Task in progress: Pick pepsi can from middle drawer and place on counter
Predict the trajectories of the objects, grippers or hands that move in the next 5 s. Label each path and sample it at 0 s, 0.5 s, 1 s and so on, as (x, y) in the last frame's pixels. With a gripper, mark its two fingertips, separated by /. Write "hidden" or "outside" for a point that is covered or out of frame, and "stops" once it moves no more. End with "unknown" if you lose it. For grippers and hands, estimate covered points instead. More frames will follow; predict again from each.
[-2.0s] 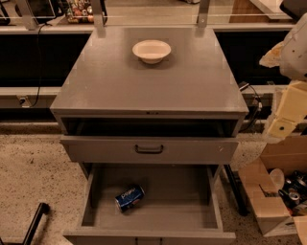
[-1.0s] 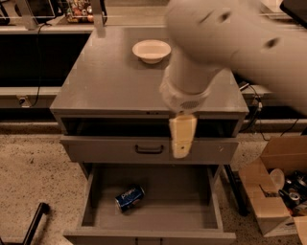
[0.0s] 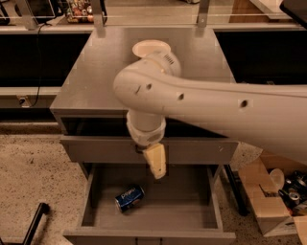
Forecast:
robot gripper: (160, 178)/(136, 128) (142, 184)/(112, 139) (135, 192)/(103, 152) (135, 200)/(100, 164) (136, 205)/(98, 172) (138, 210)/(96, 179) (138, 214)/(97, 184) (142, 216)/(105, 184) (145, 218)/(113, 185) (147, 216)/(114, 182) (148, 213)/(115, 179)

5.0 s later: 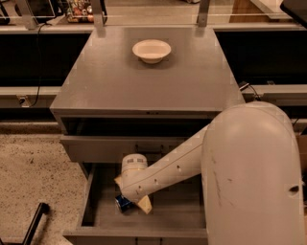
blue pepsi can: (130, 198) (130, 198) (130, 198) (130, 200) (130, 200) (128, 199) (125, 198) (120, 198) (116, 196) (113, 186) (114, 178)
robot gripper: (148, 213)/(115, 179) (146, 213)/(113, 180) (143, 214)/(112, 181) (139, 214)/(111, 186) (134, 212)/(115, 191) (130, 211)/(117, 193) (128, 211)/(114, 192) (125, 211)/(110, 193) (124, 208)/(105, 190) (123, 197)/(102, 180) (125, 188)/(102, 172)

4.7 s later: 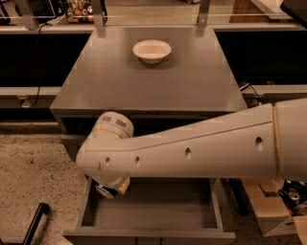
blue pepsi can: (112, 182) (115, 176) (117, 169) (119, 154) (118, 123) (121, 97) (136, 83) (151, 73) (166, 75) (177, 80) (180, 87)
robot gripper: (123, 193)/(101, 177) (126, 186)/(102, 170) (130, 178)/(104, 164) (133, 163)/(104, 149) (134, 132)/(100, 120) (137, 106)/(102, 94) (150, 94)/(119, 81) (164, 85)/(136, 72) (177, 88)/(152, 73) (187, 93)/(163, 78) (190, 100)/(166, 85)

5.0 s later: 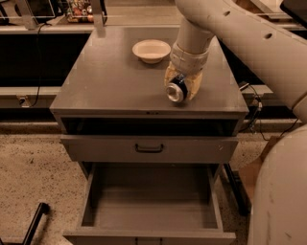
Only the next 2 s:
robot gripper: (190, 100)/(166, 85) (195, 102)/(162, 83) (200, 105)/(157, 80) (207, 103)/(153, 72) (210, 98)/(153, 66)

